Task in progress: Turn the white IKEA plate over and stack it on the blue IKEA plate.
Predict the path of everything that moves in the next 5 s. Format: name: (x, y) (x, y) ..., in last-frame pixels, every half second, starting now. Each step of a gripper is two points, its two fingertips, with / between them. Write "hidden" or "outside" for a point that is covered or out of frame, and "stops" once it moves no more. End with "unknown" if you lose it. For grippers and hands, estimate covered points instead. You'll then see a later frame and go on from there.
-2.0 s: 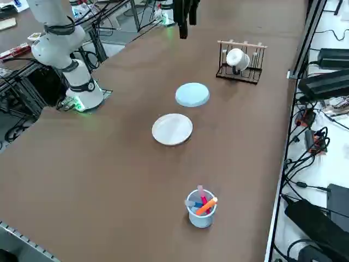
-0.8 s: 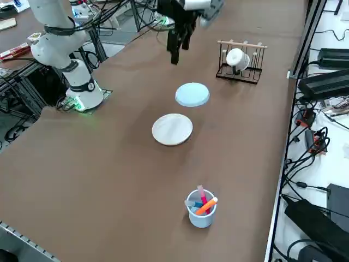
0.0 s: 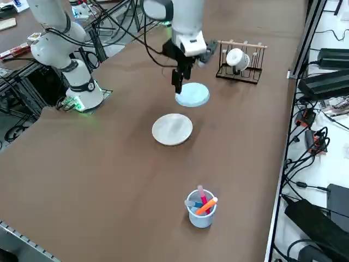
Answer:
white plate: (172, 129) (172, 129) (172, 129) (172, 129) (172, 129) (172, 129) (172, 129) (172, 129) (174, 127) (176, 124) (188, 100)
gripper: (178, 93)/(187, 79) (173, 108)/(181, 95) (168, 114)/(176, 101) (172, 118)/(179, 106) (174, 120)/(180, 110) (174, 120)/(179, 112) (178, 118)/(180, 114) (178, 118)/(178, 117) (178, 115)/(178, 115) (182, 106)/(182, 106) (192, 85)/(192, 84)

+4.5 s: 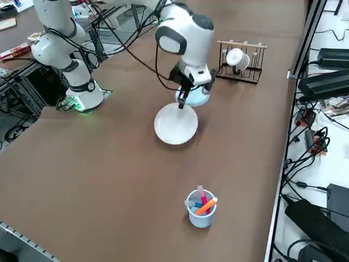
white plate: (176, 124) (188, 100) (200, 76) (205, 62) (204, 58) (203, 53) (204, 51) (205, 52) (206, 54) (204, 59) (202, 64)
gripper: (182, 106)/(182, 106) (192, 85)/(192, 84) (202, 56)/(203, 55) (210, 30)/(210, 30) (206, 27)/(206, 27) (195, 34)/(195, 34) (197, 34)/(197, 33) (200, 37)/(200, 37) (194, 42)/(194, 42) (191, 47)/(191, 46) (190, 54)/(190, 53)

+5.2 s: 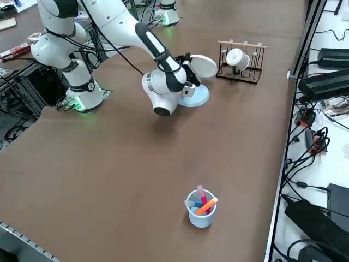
white plate: (201, 66) (198, 70) (197, 72) (196, 73) (196, 75) (196, 78) (196, 84) (197, 91) stops
gripper: (189, 56)/(189, 55) (185, 61)/(185, 61) (185, 62)/(184, 62) (185, 63)/(184, 62) (185, 65)/(184, 63) (185, 69)/(184, 67) (187, 78)/(182, 72) (185, 86)/(180, 79) (187, 103)/(174, 88) (189, 96)/(178, 77) (189, 82)/(184, 62)

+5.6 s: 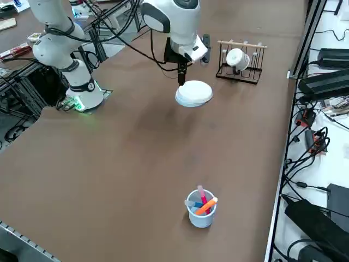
gripper: (181, 85)/(183, 68) (186, 88)/(189, 74) (187, 95)/(192, 81) (187, 103)/(192, 90) (186, 106)/(192, 93) (184, 110)/(190, 97) (183, 112)/(189, 99) (191, 99)/(197, 86) (197, 78)/(203, 64) (190, 61)/(197, 46) (181, 44)/(191, 30)

